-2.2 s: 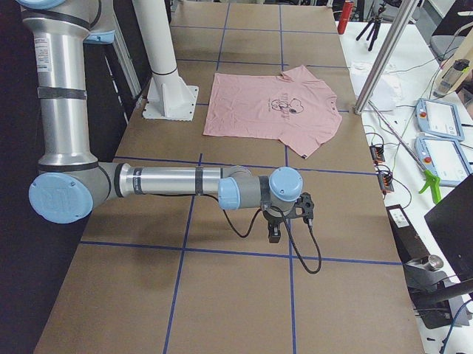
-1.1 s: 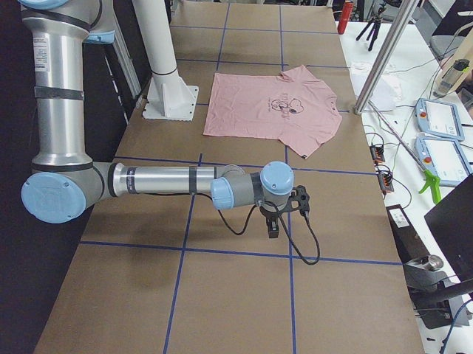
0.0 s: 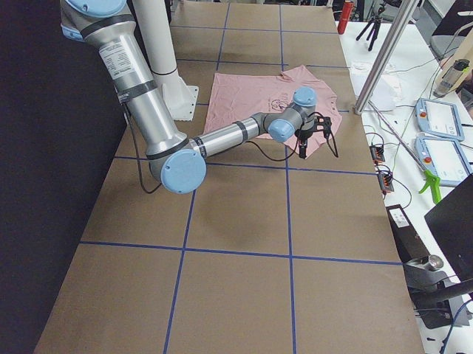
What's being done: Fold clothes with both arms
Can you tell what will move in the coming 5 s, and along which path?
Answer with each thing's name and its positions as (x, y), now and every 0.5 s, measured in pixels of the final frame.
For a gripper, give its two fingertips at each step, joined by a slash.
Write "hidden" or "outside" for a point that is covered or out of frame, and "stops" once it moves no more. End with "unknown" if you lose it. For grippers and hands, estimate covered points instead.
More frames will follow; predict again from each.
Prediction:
robot's right gripper: (304, 141)/(303, 157) (309, 146)/(305, 160) (308, 150)/(304, 162) (307, 152)/(304, 160) (306, 156)/(305, 156) (307, 154)/(307, 154) (308, 150)/(305, 161) (307, 153)/(305, 160) (307, 150)/(307, 151) (307, 127)/(307, 127) (309, 121)/(308, 123)

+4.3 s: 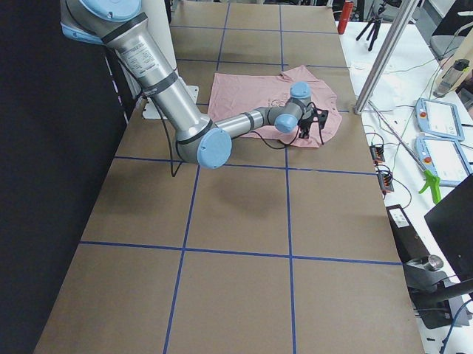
robot's left gripper: outside/(272, 3) outside/(270, 4) outside/(270, 4) (278, 14)/(275, 17) (285, 41)/(285, 45) (296, 56)/(297, 62) (299, 63)/(299, 69) (301, 65)/(301, 70) (302, 66)/(302, 70) (304, 68)/(304, 68) (300, 77)/(300, 77)
robot's right gripper: (307, 137)/(307, 137) (308, 122)/(308, 122) (311, 117)/(308, 123) (305, 112)/(301, 127) (295, 123)/(292, 140) (291, 132)/(287, 150) (289, 136)/(285, 155) (289, 137)/(285, 155) (289, 137)/(286, 155) (290, 136)/(286, 154) (290, 140)/(286, 158)

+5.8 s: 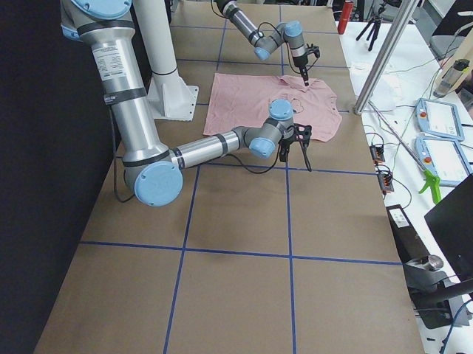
robot's left gripper: (307, 85)/(307, 86) (291, 78)/(292, 82) (272, 70)/(272, 73) (270, 69)/(270, 71) (271, 68)/(271, 71) (272, 68)/(272, 71) (272, 69)/(272, 72) (265, 70)/(266, 73) (234, 71)/(236, 74) (217, 72)/(219, 77) (215, 73)/(217, 78)
robot's right gripper: (290, 142)/(286, 159) (279, 123)/(274, 140) (243, 108)/(234, 122) (217, 112)/(206, 123) (213, 123)/(203, 132) (212, 127)/(203, 135) (209, 133)/(208, 134) (208, 128)/(208, 129) stops

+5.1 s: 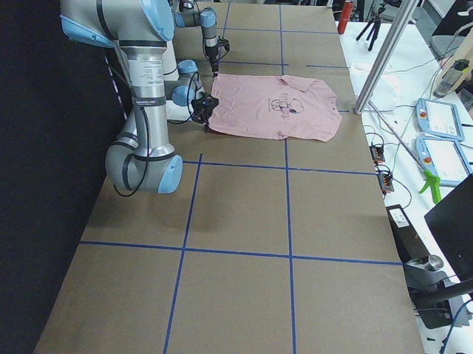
pink t-shirt: (273, 107) (273, 107) (273, 107) (270, 106) (268, 106) (269, 106) (278, 106) (285, 107) (287, 107) stops
robot's left gripper: (215, 73)/(217, 78) (216, 75)/(217, 77) (216, 76)/(216, 76) (209, 70)/(209, 70) (203, 63)/(203, 63) (229, 66)/(229, 66) (263, 68)/(263, 68) (287, 70)/(287, 70) (297, 70)/(298, 70) (301, 72)/(301, 72) (302, 73)/(302, 73)
robot's right gripper: (208, 126)/(208, 127) (208, 126)/(208, 127) (208, 126)/(208, 127) (204, 124)/(204, 124) (200, 120)/(199, 121) (225, 113)/(225, 113) (263, 116)/(263, 116) (297, 122)/(297, 123) (311, 124)/(311, 124) (314, 130)/(314, 130) (315, 131)/(315, 132)

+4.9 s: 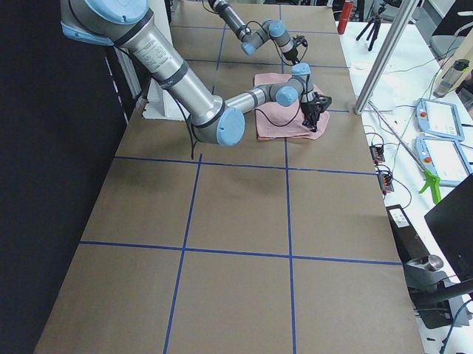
pink t-shirt: (290, 107) (290, 107) (290, 107) (290, 107) (290, 107) (290, 107) (290, 107) (290, 107) (276, 109) (257, 115) (240, 121)
robot's left gripper: (302, 73)/(302, 73) (301, 73)/(302, 74) (303, 71)/(305, 73) (303, 71)/(304, 72) (303, 71)/(304, 73) (303, 71)/(304, 73) (303, 71)/(304, 73) (303, 71)/(304, 73) (301, 70)/(302, 71) (290, 71)/(292, 72) (270, 71)/(273, 72)
robot's right gripper: (315, 132)/(315, 132) (318, 128)/(315, 132) (318, 120)/(312, 128) (285, 120)/(276, 129) (266, 128)/(257, 136) (266, 131)/(257, 138) (266, 133)/(259, 139) (261, 134)/(261, 134) (238, 122)/(238, 122) (199, 119)/(199, 119) (190, 119)/(182, 122)

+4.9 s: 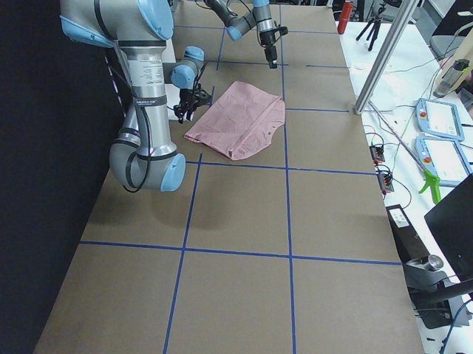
pink t-shirt: (240, 121) (240, 121) (240, 121) (240, 121) (240, 121) (240, 121) (241, 120) (242, 120) (247, 118) (260, 115) (274, 111)
robot's left gripper: (273, 71)/(275, 71) (248, 78)/(252, 81) (239, 77)/(244, 83) (237, 79)/(242, 86) (237, 81)/(240, 86) (237, 82)/(240, 86) (237, 84)/(238, 86) (240, 81)/(240, 82) (270, 76)/(270, 76) (301, 79)/(301, 79) (317, 81)/(317, 81)
robot's right gripper: (188, 120)/(182, 123) (227, 102)/(212, 111) (250, 102)/(236, 112) (253, 105)/(240, 115) (254, 106)/(241, 116) (255, 107)/(241, 117) (255, 107)/(242, 118) (256, 108)/(242, 118) (258, 106)/(244, 117) stops

